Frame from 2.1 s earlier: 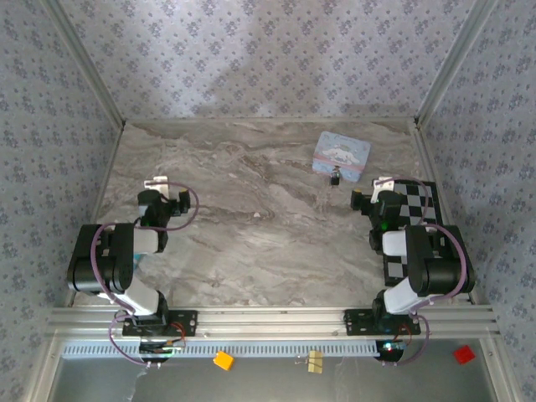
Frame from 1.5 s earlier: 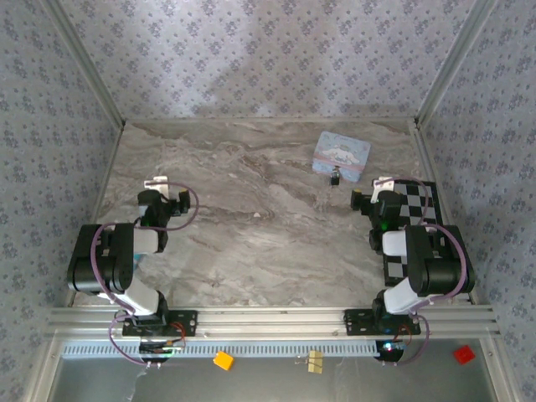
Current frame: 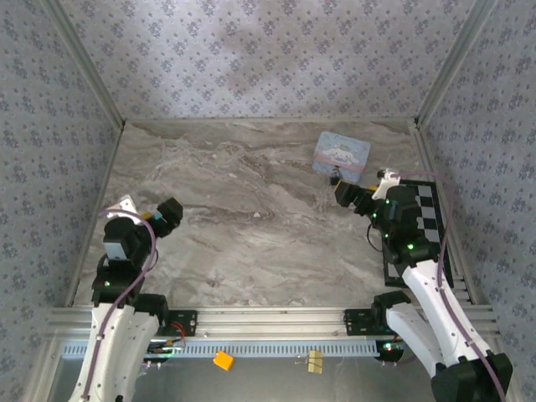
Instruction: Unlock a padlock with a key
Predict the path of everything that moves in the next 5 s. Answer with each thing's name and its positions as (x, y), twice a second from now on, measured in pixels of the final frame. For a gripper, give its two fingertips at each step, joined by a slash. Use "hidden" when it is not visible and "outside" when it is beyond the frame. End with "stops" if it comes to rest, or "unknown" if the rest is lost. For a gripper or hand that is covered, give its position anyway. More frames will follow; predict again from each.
robot's left gripper: (148, 212)/(172, 199) (167, 232)/(191, 222) (155, 234)/(180, 225) (151, 237)/(177, 227) (149, 239)/(174, 228) (149, 239)/(174, 228) (149, 239)/(174, 228) (149, 239)/(174, 228) (149, 239)/(174, 228) (149, 239)/(174, 228) (160, 232)/(184, 223)
robot's right gripper: (343, 181)/(369, 186) (275, 247)/(301, 240) (222, 269)/(243, 259) (212, 282)/(224, 275) (211, 289)/(219, 283) (209, 288)/(219, 281) (214, 283)/(222, 278) (224, 270)/(233, 266) (212, 268)/(221, 264) (219, 271)/(221, 270) (241, 238)/(241, 238)

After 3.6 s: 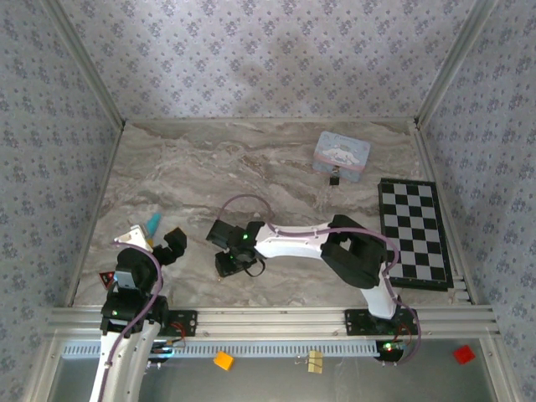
small silver key: (219, 278) hidden hidden hidden (277, 209) (273, 209) (270, 209) (269, 209) (265, 207) (261, 203) (266, 205)
robot's left gripper: (149, 239)/(174, 228) (149, 239)/(174, 228) (149, 239)/(174, 228) (170, 227)/(191, 218) (233, 203)/(249, 204) (260, 197)/(271, 198) (264, 198)/(270, 199) (265, 200)/(268, 200) (265, 201)/(265, 201) (252, 191)/(252, 191) (262, 193)/(263, 193)
robot's right gripper: (221, 268)/(230, 264) (213, 270)/(221, 266) (219, 271)/(219, 271) (248, 224)/(248, 224) (281, 206)/(281, 206) (277, 206)/(277, 206) (273, 208)/(273, 209) (271, 209)/(272, 209) (271, 208)/(271, 209) (275, 205)/(280, 206) (272, 210)/(276, 206)

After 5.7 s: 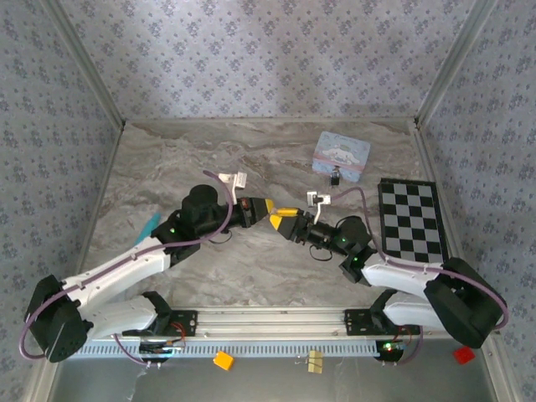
light blue tin box: (342, 157) (342, 157) (342, 157) (342, 157) (342, 157) (342, 157) (342, 157) (342, 157) (335, 158) (319, 162) (302, 167)
small silver key: (275, 210) (276, 210) (274, 210) (289, 206) (305, 202) (321, 200) (340, 209) (358, 217) (369, 222) stops
robot's left gripper: (271, 200)/(271, 200) (272, 200)/(272, 200) (272, 200)/(272, 200) (271, 199)/(271, 199) (258, 199)/(270, 199) (241, 188)/(261, 184) (299, 179)/(317, 180) (323, 171)/(339, 172) (332, 172)/(345, 173) (335, 173)/(340, 173) (321, 181)/(324, 181)
robot's right gripper: (272, 213)/(274, 209) (272, 211)/(273, 209) (275, 206)/(276, 206) (272, 206)/(272, 206) (281, 202)/(281, 202) (333, 204)/(333, 204) (353, 223)/(353, 223) (372, 224)/(372, 224) stops

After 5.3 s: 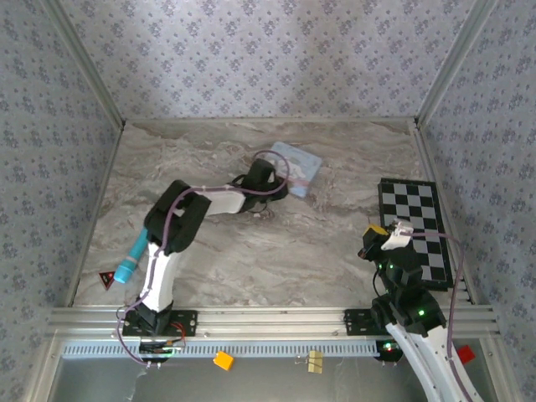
light blue tin box: (292, 169) (282, 179) (272, 190) (261, 200) (263, 203) (264, 202) (265, 202) (265, 202) (263, 201) stops
small silver key: (369, 222) (360, 224) (351, 227) (343, 229) (313, 239) (294, 240) (284, 239) (281, 238) (279, 236) (278, 234) (276, 233)
robot's left gripper: (284, 186)/(287, 186) (242, 213)/(244, 212) (269, 218)/(271, 216) (274, 222)/(276, 220) (275, 225)/(277, 224) (276, 223)/(277, 222) (278, 223)/(279, 221) (275, 225)/(276, 223) (272, 223)/(273, 221) stops
robot's right gripper: (372, 225)/(372, 225) (370, 226)/(371, 226) (363, 226)/(363, 226) (346, 232)/(346, 232) (316, 239)/(316, 240) (294, 239)/(294, 239) (288, 237)/(288, 237) (283, 236)/(283, 237) (280, 235)/(280, 235) stops

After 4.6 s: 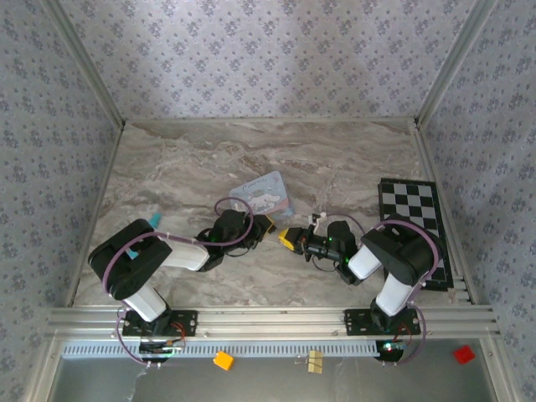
small silver key: (277, 234) (276, 232) (274, 231) (274, 230) (274, 229) (275, 229) (276, 229) (276, 229) (276, 229) (284, 231) (292, 229)
robot's right gripper: (280, 232)/(280, 232) (278, 231)/(278, 231) (276, 230)/(276, 230) (278, 229)/(278, 229) (277, 228)/(277, 228) (277, 226)/(277, 226) (277, 229)/(277, 229) (277, 228)/(277, 229) (277, 228)/(277, 228) (291, 230)/(291, 230) (295, 228)/(296, 228)

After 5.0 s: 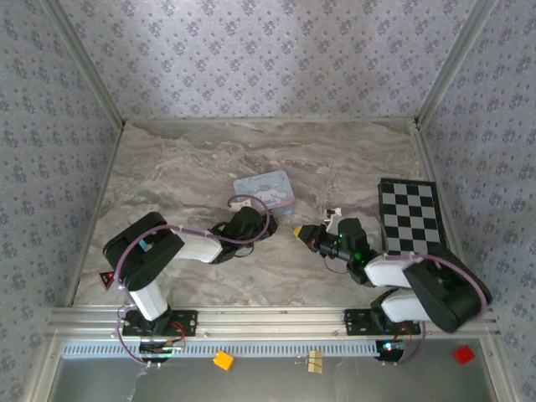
light blue tin box: (264, 196) (265, 193) (264, 194) (264, 201) (264, 205) (261, 207) (260, 205) stops
black padlock: (274, 220) (280, 221) hidden hidden hidden (264, 230) (263, 228) (263, 226) stops
small silver key: (292, 229) (301, 229) (298, 236) (287, 237) (278, 237) (273, 235) (271, 234) stops
robot's left gripper: (264, 223)/(274, 219) (270, 216)/(279, 213) (271, 214)/(274, 214) (271, 216)/(274, 215) (266, 226)/(267, 224) (265, 226)/(266, 224) (263, 223)/(264, 221) stops
robot's right gripper: (295, 228)/(295, 228) (304, 230)/(304, 230) (301, 236)/(302, 236) (289, 240)/(289, 240) (279, 235)/(279, 235) (275, 235)/(275, 235) (274, 236)/(274, 236) (272, 234)/(272, 234) stops

